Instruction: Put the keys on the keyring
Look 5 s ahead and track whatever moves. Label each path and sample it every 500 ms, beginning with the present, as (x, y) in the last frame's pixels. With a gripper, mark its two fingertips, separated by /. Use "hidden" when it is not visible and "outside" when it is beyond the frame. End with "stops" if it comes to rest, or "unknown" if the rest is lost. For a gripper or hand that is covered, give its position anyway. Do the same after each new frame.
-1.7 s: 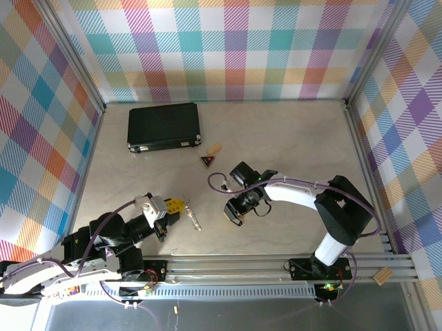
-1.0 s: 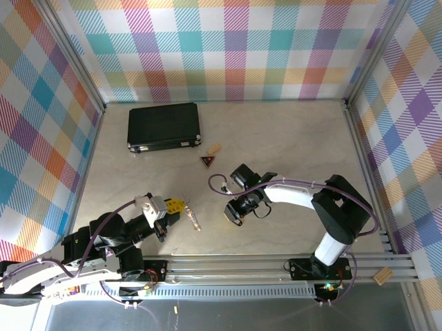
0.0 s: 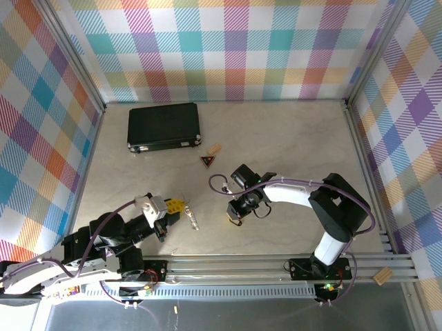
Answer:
silver metal keyring holder: (191, 215) (191, 216) (199, 224) (205, 229) stops
key with black tag: (235, 220) (234, 220) (227, 217) (222, 217) (215, 220) (212, 221) stops
robot's left gripper: (184, 203)/(185, 203) (185, 203)/(185, 203) (194, 211)/(194, 212) (201, 219)/(201, 219) stops
robot's right gripper: (231, 216)/(232, 215) (233, 217)/(233, 217) (229, 212)/(229, 211) (223, 218)/(223, 217) (217, 217)/(217, 217) (214, 219)/(214, 218) stops

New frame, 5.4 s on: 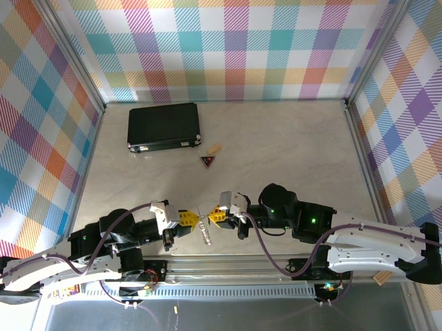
robot's left gripper: (199, 218)/(199, 218) (199, 218)/(199, 218) (199, 218)/(199, 218) (199, 218)/(199, 218) (199, 218)/(199, 218) (199, 218)/(199, 218) (198, 215)/(198, 215) (202, 210)/(202, 210) (201, 209)/(201, 209) (202, 209)/(202, 209) (197, 204)/(199, 208)
robot's right gripper: (210, 217)/(210, 216) (209, 219)/(209, 219) (208, 223)/(208, 222) (207, 225)/(207, 224) (209, 224)/(209, 223) (210, 227)/(210, 221) (218, 222)/(220, 209) (221, 211)/(222, 199) (213, 217)/(212, 205) (205, 213)/(204, 209) (210, 212)/(210, 211)

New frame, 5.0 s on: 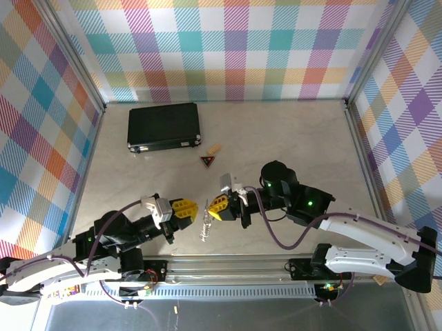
silver metal keyring holder: (207, 221) (213, 219) (220, 218) (219, 221) (218, 220) (213, 220) stops
key with black tag: (209, 219) (214, 216) (218, 215) (218, 216) (216, 217) (213, 215) stops
robot's left gripper: (197, 205)/(199, 208) (204, 203)/(210, 215) (204, 200)/(209, 213) (210, 203)/(214, 212) (213, 207)/(215, 210) (210, 209)/(210, 209) (210, 213)/(210, 213) (209, 212)/(209, 212) (209, 206)/(211, 212) (212, 206)/(213, 209) (209, 207)/(209, 207)
robot's right gripper: (210, 212)/(210, 211) (215, 207)/(215, 206) (217, 207)/(217, 206) (216, 210)/(216, 209) (217, 211)/(217, 211) (216, 217)/(215, 207) (213, 214)/(213, 204) (213, 209)/(213, 209) (215, 211)/(215, 210) (215, 210)/(215, 210) (216, 215)/(215, 204)

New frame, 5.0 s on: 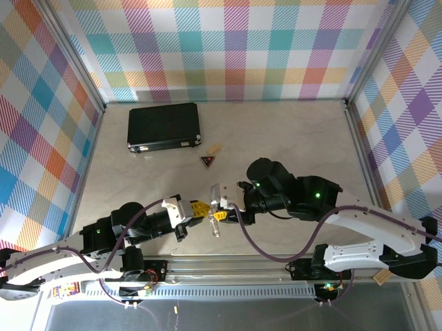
robot's right gripper: (215, 215)/(215, 204) (221, 213)/(222, 201) (213, 214)/(213, 207) (213, 213)/(213, 213) (215, 212)/(214, 211) (216, 215)/(216, 207) (214, 219)/(213, 205) (213, 216)/(213, 209) (212, 211)/(212, 210) (213, 212)/(213, 211) (215, 217)/(214, 208)

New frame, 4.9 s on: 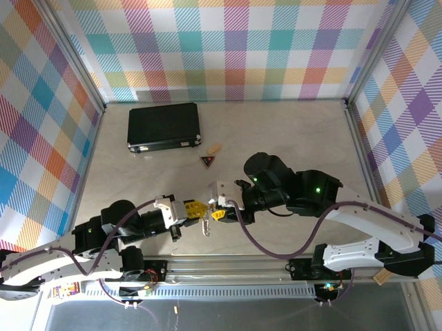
silver metal keyring holder: (206, 219) (208, 223) (208, 223) (209, 220) (208, 221) (208, 221) (211, 226) (211, 230) (212, 226) (214, 224) (216, 223)
key with black tag: (209, 213) (210, 215) (211, 217) (211, 217) (210, 219) (210, 221) (212, 224) (213, 226) (214, 224) (216, 222) (220, 219)
robot's left gripper: (207, 207)/(207, 207) (206, 208)/(206, 209) (206, 209)/(206, 210) (206, 211)/(206, 211) (206, 212)/(206, 212) (207, 215)/(207, 215) (209, 215)/(209, 216) (211, 215)/(211, 216) (212, 215)/(212, 215) (213, 214)/(213, 214) (206, 199)/(210, 209)
robot's right gripper: (213, 215)/(213, 207) (215, 218)/(214, 202) (214, 216)/(214, 205) (213, 212)/(213, 212) (211, 214)/(211, 212) (216, 224)/(214, 214) (215, 225)/(214, 207) (212, 220)/(211, 211) (213, 220)/(213, 214) (214, 217)/(214, 216) (218, 205)/(218, 204)

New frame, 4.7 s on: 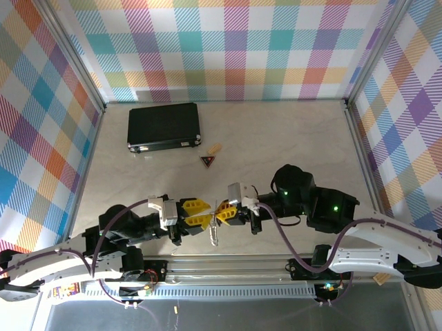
silver metal keyring holder: (214, 225) (218, 222) (224, 218) (221, 219) (219, 221) (219, 224) (219, 225) (219, 225) (221, 225) (222, 219) (222, 223)
robot's left gripper: (211, 207)/(213, 215) (210, 200)/(214, 210) (217, 203)/(220, 211) (215, 201)/(219, 210) (219, 208)/(219, 208) (216, 210)/(216, 210) (218, 214)/(218, 214) (219, 215)/(219, 215) (220, 214)/(220, 215) (218, 205)/(219, 210) (218, 209)/(218, 209)

